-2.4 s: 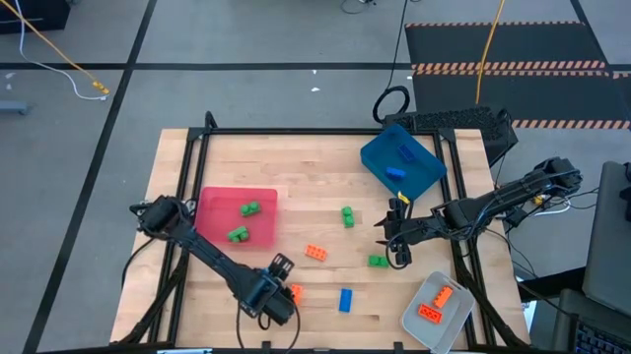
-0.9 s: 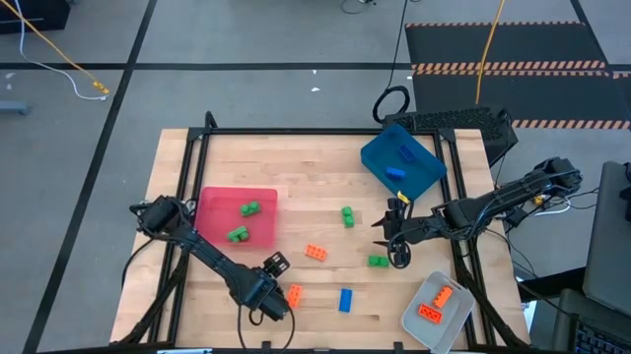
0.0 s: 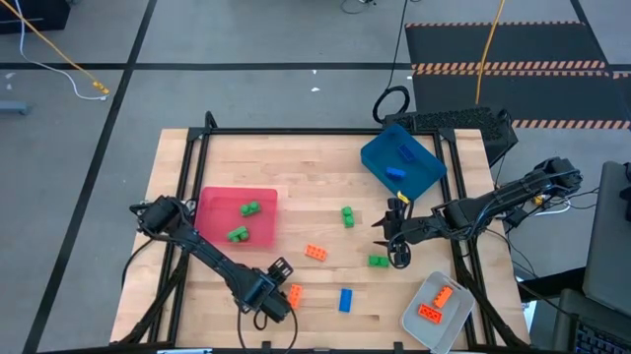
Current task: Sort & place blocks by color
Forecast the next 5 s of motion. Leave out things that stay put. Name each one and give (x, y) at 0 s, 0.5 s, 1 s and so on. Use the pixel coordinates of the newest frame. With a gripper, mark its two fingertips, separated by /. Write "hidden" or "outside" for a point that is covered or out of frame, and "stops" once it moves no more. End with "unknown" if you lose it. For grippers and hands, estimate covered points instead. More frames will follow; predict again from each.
blue brick: hidden hidden hidden (374, 174) (385, 150) (389, 140) stops
robot's left gripper: (277, 278)/(265, 288) (284, 290)/(278, 297) (307, 254)/(303, 262) (360, 181)/(359, 190) (385, 138)/(386, 147) (388, 132)/(390, 140) (384, 119)/(390, 134) (376, 122)/(382, 141) (332, 177)/(333, 187) (323, 206)/(323, 209) (300, 218)/(300, 219)
robot's right gripper: (373, 241)/(372, 226) (373, 241)/(372, 226) (375, 238)/(374, 223) (387, 229)/(386, 213) (390, 231)/(388, 215) (390, 230)/(388, 215) (390, 230)/(388, 215) (391, 231)/(389, 215) (385, 226)/(386, 212) (377, 235)/(378, 219) (356, 225)/(360, 209)

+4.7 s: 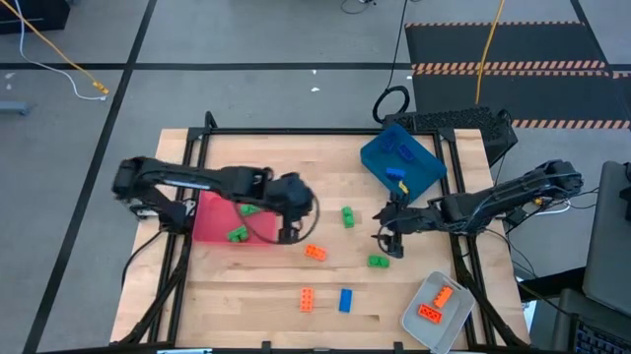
green brick: (347, 216) (347, 216) (347, 216) (347, 216) (348, 216) (348, 214) (323, 220) (299, 222) (271, 229) (263, 214) hidden
robot's left gripper: (309, 213)/(309, 213) (298, 220)/(298, 222) (315, 204)/(315, 206) (326, 190)/(326, 192) (322, 201)/(323, 203) (322, 201)/(322, 204) (304, 201)/(305, 204) (275, 175)/(276, 177) (262, 177)/(264, 180) (264, 179)/(266, 181) (265, 181)/(267, 183)
robot's right gripper: (371, 235)/(372, 218) (349, 221)/(356, 207) (341, 220)/(349, 208) (347, 221)/(352, 207) (351, 224)/(356, 212) (352, 218)/(353, 211) (322, 226)/(322, 217) (305, 225)/(305, 216) (274, 235)/(273, 226) (265, 221)/(265, 210) (278, 222)/(278, 200)

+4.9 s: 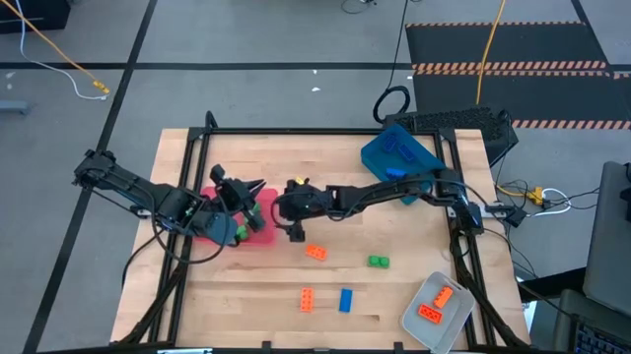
orange brick: (315, 253) (315, 253) (315, 253) (315, 253) (319, 251) (332, 250) (377, 259) (399, 277) (414, 298) (419, 315) (414, 323)
robot's left gripper: (265, 180)/(267, 183) (267, 188)/(269, 190) (272, 188)/(275, 192) (273, 176)/(284, 191) (272, 175)/(285, 192) (272, 175)/(285, 192) (275, 176)/(287, 194) (293, 171)/(302, 192) (310, 173)/(317, 194) (316, 178)/(323, 199) (318, 185)/(323, 207)
robot's right gripper: (273, 225)/(273, 203) (313, 242)/(312, 221) (316, 257)/(316, 237) (315, 262)/(317, 242) (321, 255)/(321, 239) (335, 247)/(334, 239) (385, 260)/(385, 251) (424, 297)/(425, 289) (434, 309)/(435, 300) (442, 314)/(444, 299) (422, 294)/(422, 280)

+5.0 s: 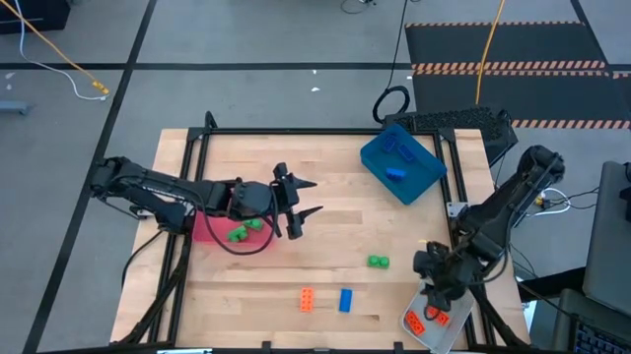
green brick: (379, 262) (379, 262) (379, 262) (379, 262) (378, 261) (372, 254) (361, 238) (350, 222) (345, 215) stops
robot's left gripper: (318, 185)/(323, 207) (317, 195)/(320, 217) (316, 198)/(319, 219) (315, 197)/(319, 218) (315, 197)/(319, 218) (317, 196)/(320, 218) (321, 203)/(322, 225) (330, 202)/(331, 224) (340, 206)/(340, 227) (344, 204)/(345, 226) (344, 212)/(344, 222)
robot's right gripper: (422, 294)/(422, 280) (397, 276)/(397, 262) (387, 266)/(387, 252) (380, 271)/(381, 250) (379, 268)/(380, 252) (367, 255)/(368, 247) (346, 213)/(348, 204) stops

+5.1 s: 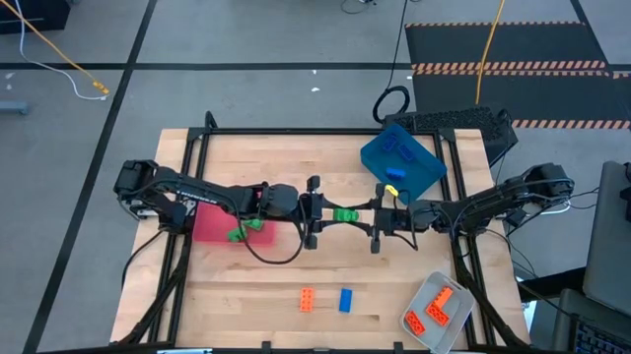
green brick: (345, 215) (339, 214) (279, 194) hidden hidden hidden (223, 204) stops
robot's left gripper: (344, 213)/(344, 223) (338, 209)/(338, 219) (278, 190)/(282, 199) (236, 197)/(243, 203) (219, 198)/(228, 203) (219, 197)/(235, 207) (270, 213)/(279, 228) (278, 249)/(281, 266) (282, 258)/(285, 275) (285, 270)/(286, 288) (290, 280)/(289, 298)
robot's right gripper: (344, 214)/(345, 204) (343, 218)/(346, 198) (344, 216)/(347, 198) (344, 217)/(347, 198) (344, 217)/(347, 199) (344, 217)/(347, 198) (354, 219)/(356, 201) (369, 240)/(368, 221) (361, 272)/(352, 255) (357, 293)/(344, 279) (352, 305)/(338, 292)

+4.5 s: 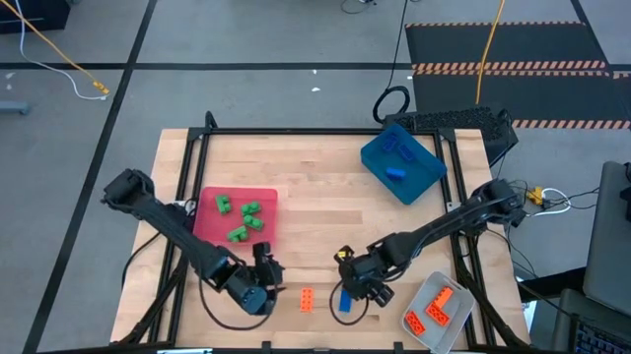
blue brick: (345, 300) (345, 300) (346, 300) (346, 298) (353, 266) (378, 189) (388, 181) (398, 174) hidden hidden hidden
robot's left gripper: (285, 270)/(286, 288) (290, 280)/(289, 298) (291, 278)/(291, 296) (292, 277)/(292, 295) (293, 276)/(293, 293) (320, 254)/(321, 272) (332, 228)/(334, 247) (336, 214)/(339, 231) (333, 227)/(336, 243) (306, 282)/(305, 300) (299, 288)/(295, 307)
robot's right gripper: (357, 293)/(344, 279) (352, 305)/(338, 292) (353, 305)/(339, 292) (350, 300)/(342, 292) (356, 268)/(351, 261) (379, 193)/(380, 184) (405, 173)/(409, 165) (417, 176)/(424, 165) (411, 173)/(421, 158) (373, 186)/(378, 169) (359, 223)/(356, 203)

